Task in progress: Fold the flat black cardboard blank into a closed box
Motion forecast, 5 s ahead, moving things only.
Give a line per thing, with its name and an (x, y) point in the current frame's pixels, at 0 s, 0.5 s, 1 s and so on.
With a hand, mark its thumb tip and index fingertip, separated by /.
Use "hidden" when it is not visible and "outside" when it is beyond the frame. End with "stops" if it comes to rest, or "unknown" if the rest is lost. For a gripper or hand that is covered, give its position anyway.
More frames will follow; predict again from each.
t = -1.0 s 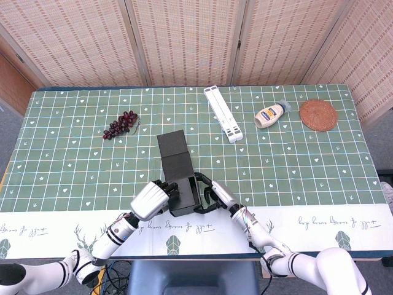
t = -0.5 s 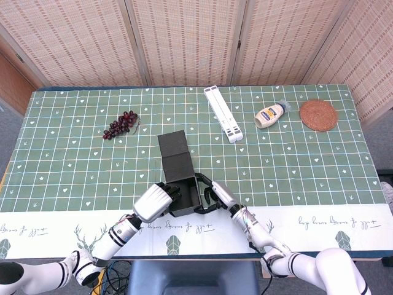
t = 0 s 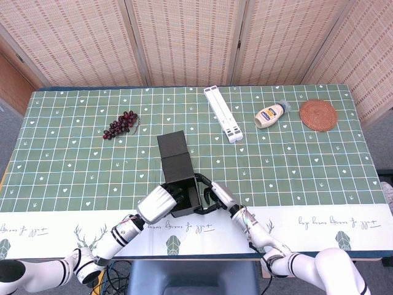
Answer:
black cardboard box: (179, 176) (179, 176) (178, 176) (178, 176) (176, 171) (173, 165) (160, 167) (165, 167) stops
left robot hand: (170, 212)/(181, 190) (170, 213)/(180, 191) (171, 214)/(180, 192) (172, 214)/(180, 193) (168, 209)/(179, 188) (156, 197)/(170, 178) (138, 187)/(152, 162) (136, 187)/(147, 160) (141, 204)/(143, 160) (147, 208)/(146, 167) (155, 208)/(149, 169)
right robot hand: (194, 211)/(194, 175) (194, 211)/(193, 175) (193, 211)/(193, 175) (193, 211)/(192, 175) (191, 207)/(191, 170) (186, 200)/(187, 163) (176, 200)/(176, 165) (187, 211)/(184, 171) (203, 192)/(201, 146) (210, 184)/(211, 134) (214, 185)/(215, 137)

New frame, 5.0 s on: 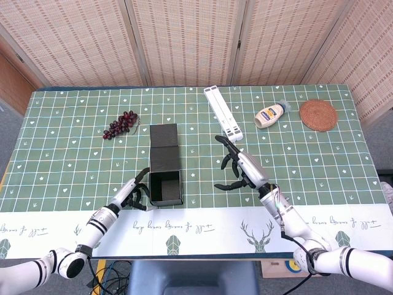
black cardboard box: (165, 167) (166, 165) (168, 167) (178, 177) (187, 192) (181, 199) (171, 189) (167, 185) (166, 182) (165, 178) (170, 181)
left robot hand: (155, 208)/(149, 169) (165, 206)/(152, 170) (162, 209)/(153, 175) (167, 222)/(161, 184) (173, 226)/(170, 187) (168, 213)/(166, 177) (155, 201)/(154, 166) (151, 204)/(147, 163) (137, 208)/(138, 165) (134, 206)/(134, 162) (122, 200)/(122, 157)
right robot hand: (214, 185)/(215, 137) (218, 186)/(219, 140) (214, 184)/(217, 142) (196, 182)/(200, 143) (177, 183)/(178, 141) (170, 187)/(163, 144) (173, 194)/(155, 154) (174, 194)/(153, 159) (175, 192)/(158, 170) (174, 189)/(161, 173) (199, 182)/(184, 162)

